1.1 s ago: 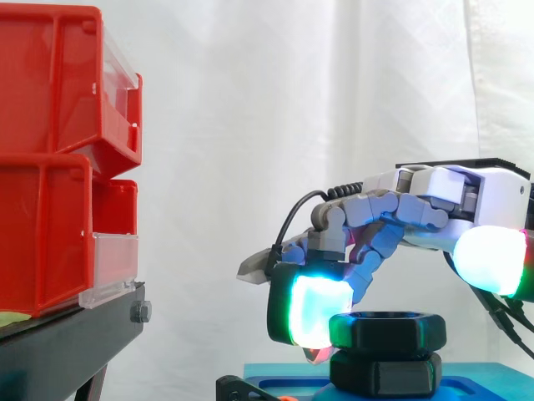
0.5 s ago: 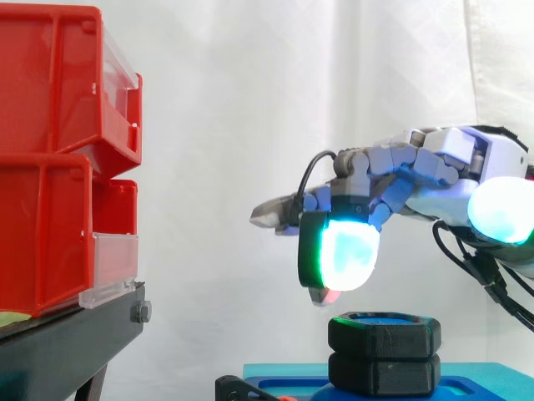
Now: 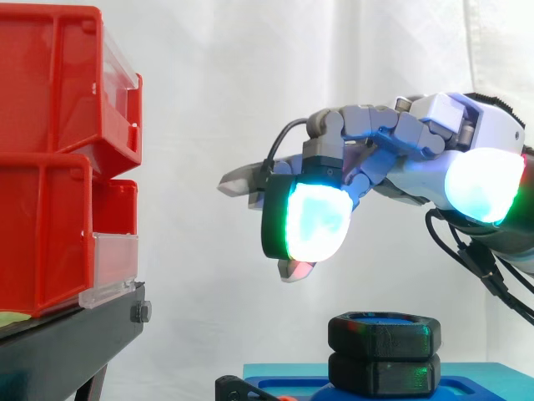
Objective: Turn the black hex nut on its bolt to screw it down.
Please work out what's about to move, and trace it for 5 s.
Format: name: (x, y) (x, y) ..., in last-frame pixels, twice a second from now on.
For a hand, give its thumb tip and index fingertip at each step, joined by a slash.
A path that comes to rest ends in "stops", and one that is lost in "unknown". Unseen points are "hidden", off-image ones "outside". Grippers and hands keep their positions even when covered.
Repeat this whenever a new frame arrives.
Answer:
robot hand with glowing fingertips: (471, 190)/(315, 247) (469, 277)/(282, 333) (465, 335)/(289, 350) (464, 381)/(298, 363) (468, 378)/(308, 357) (464, 376)/(309, 352) (464, 388)/(304, 362) (463, 387)/(303, 361) (461, 386)/(300, 368) (469, 379)/(303, 369) (474, 292)/(274, 303)

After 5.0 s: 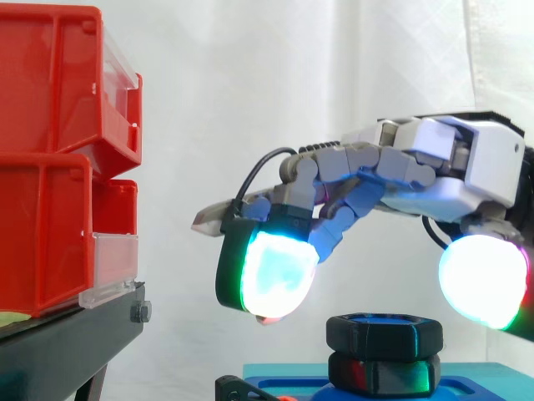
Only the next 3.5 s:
robot hand with glowing fingertips: (474, 292)/(274, 303) (497, 150)/(299, 184) (532, 129)/(409, 159) (532, 200)/(461, 211) (532, 231)/(489, 234) (532, 261)/(516, 258) (532, 257)/(516, 254) (532, 253)/(517, 251)

